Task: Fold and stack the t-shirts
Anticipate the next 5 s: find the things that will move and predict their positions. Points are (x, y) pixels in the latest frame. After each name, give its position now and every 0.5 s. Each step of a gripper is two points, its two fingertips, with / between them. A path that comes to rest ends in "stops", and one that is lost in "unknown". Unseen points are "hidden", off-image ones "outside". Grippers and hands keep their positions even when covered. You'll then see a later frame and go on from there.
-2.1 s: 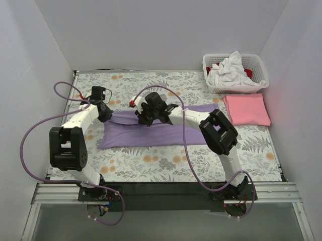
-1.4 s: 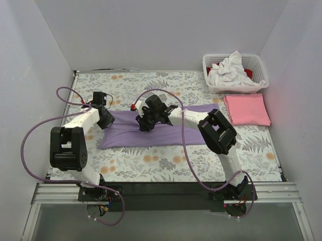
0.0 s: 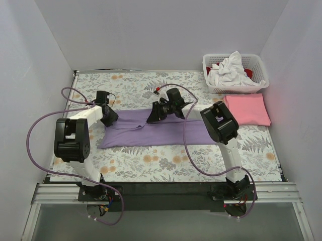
purple t-shirt: (164, 128) (164, 128) (163, 128) (161, 133) (159, 137) (159, 137) (159, 136) (156, 128) (154, 126) stops
robot's left gripper: (111, 124)/(115, 120) (107, 119)/(115, 112) (108, 133)/(115, 128) (115, 101)/(122, 98) (122, 95)/(130, 91) (124, 100)/(129, 97) (129, 108)/(132, 106) (137, 92)/(143, 89) (134, 93)/(145, 88) (124, 100)/(135, 93) (126, 155)/(138, 148)
robot's right gripper: (147, 121)/(149, 120) (170, 119)/(175, 117) (185, 134)/(191, 132) (163, 157)/(167, 153) (163, 156)/(167, 152) (169, 160)/(172, 157) (167, 164)/(169, 162) (151, 156)/(154, 154) (157, 151)/(162, 146) (183, 157)/(190, 154) (185, 162)/(191, 161)

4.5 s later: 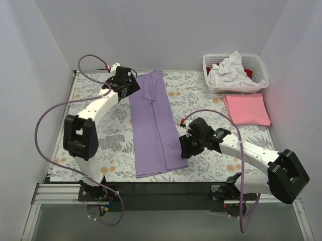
purple t-shirt: (154, 126) (154, 126) (154, 126) (154, 126) (154, 126) (154, 126) (157, 132) (156, 121) (155, 114) stops
robot's left gripper: (125, 95)/(136, 88) (125, 151)/(137, 145) (127, 167)/(138, 161) (128, 173)/(139, 167) (134, 174)/(141, 171) (139, 176)/(140, 175) (138, 181)/(139, 180) (138, 139)/(139, 139) (134, 121)/(135, 121) (133, 118)/(134, 117) (131, 119)/(137, 116)
robot's right gripper: (181, 157)/(188, 153) (185, 162)/(190, 160) (183, 163)/(188, 162) (184, 164)/(186, 163) (185, 164)/(185, 164) (184, 165)/(184, 165) (191, 177)/(191, 177) (182, 138)/(182, 138) (180, 119)/(180, 119) (178, 115)/(178, 115) (176, 116)/(178, 115)

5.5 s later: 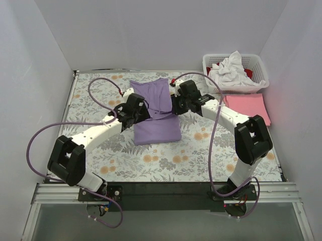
robot's left gripper: (139, 118)/(147, 115) (143, 138)/(148, 136) (142, 140)/(147, 138) (137, 142)/(144, 139) (138, 142)/(141, 139) (134, 145)/(137, 142) (136, 144)/(139, 142) (126, 143)/(138, 136) (130, 146)/(140, 142) (133, 147)/(139, 145) (138, 146)/(139, 145)
robot's right gripper: (172, 112)/(173, 111) (163, 124)/(164, 124) (158, 107)/(158, 107) (152, 119)/(152, 119) (162, 139)/(162, 139) (172, 136)/(172, 136) (174, 140)/(175, 140) (181, 133)/(188, 131) (185, 140)/(194, 138) (179, 141)/(188, 138) (177, 141)/(185, 139)

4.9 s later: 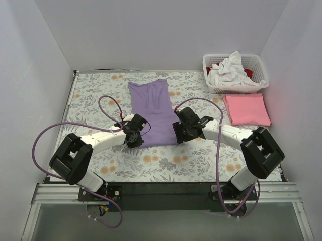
purple t-shirt: (154, 114) (154, 114) (154, 114) (154, 114) (153, 118) (154, 131) (161, 142) (162, 140) (161, 136) (161, 134) (161, 131)
robot's left gripper: (138, 145)/(139, 145) (138, 146)/(139, 145) (138, 146)/(139, 146) (138, 146)/(139, 146) (138, 147)/(139, 146) (143, 184)/(144, 184) (142, 164)/(143, 163) (143, 140)/(144, 140) (141, 126)/(142, 126) (141, 117)/(142, 117) (141, 115)/(142, 115)
robot's right gripper: (178, 141)/(185, 139) (178, 142)/(183, 140) (178, 143)/(181, 142) (178, 143)/(181, 143) (179, 144)/(179, 144) (192, 187)/(192, 187) (189, 166)/(189, 166) (183, 143)/(183, 143) (182, 127)/(182, 127) (183, 120)/(183, 120) (182, 116)/(182, 116)

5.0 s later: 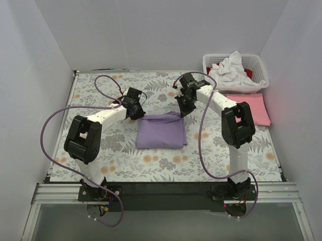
purple t-shirt: (161, 131) (160, 129) (160, 127) (159, 126) (160, 125) stops
robot's left gripper: (141, 116)/(142, 116) (138, 115)/(139, 115) (136, 116)/(137, 116) (128, 107)/(137, 102) (137, 113)/(141, 110) (136, 108)/(139, 106) (125, 96)/(130, 91) (142, 133)/(145, 131) (137, 136)/(139, 134) (125, 127)/(132, 122) (129, 127)/(138, 122)
robot's right gripper: (182, 117)/(182, 117) (181, 112)/(181, 112) (178, 111)/(178, 111) (177, 106)/(183, 104) (165, 109)/(169, 109) (171, 104)/(174, 104) (175, 104)/(178, 104) (177, 132)/(178, 133) (180, 133)/(181, 133) (154, 133)/(155, 133) (158, 128)/(161, 129)

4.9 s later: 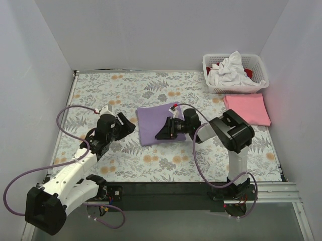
purple t-shirt: (161, 124) (161, 124) (161, 124) (161, 124) (161, 124) (161, 124) (161, 124) (164, 125) (181, 123) (203, 118) (224, 112)
robot's left gripper: (126, 130)/(135, 125) (156, 121)/(167, 122) (177, 131)/(185, 137) (182, 137)/(185, 140) (182, 137)/(182, 138) (179, 138)/(180, 138) (180, 132)/(181, 133) (177, 132)/(187, 138) (135, 103)/(150, 102) (116, 125)/(134, 122) (114, 124)/(132, 120)
robot's right gripper: (155, 136)/(157, 136) (193, 113)/(201, 114) (209, 122)/(223, 125) (204, 129)/(216, 132) (196, 127)/(205, 131) (177, 126)/(183, 128) (171, 128)/(175, 129) (176, 130)/(176, 130) (196, 124)/(196, 124) (220, 114)/(221, 114) (243, 110)/(243, 110)

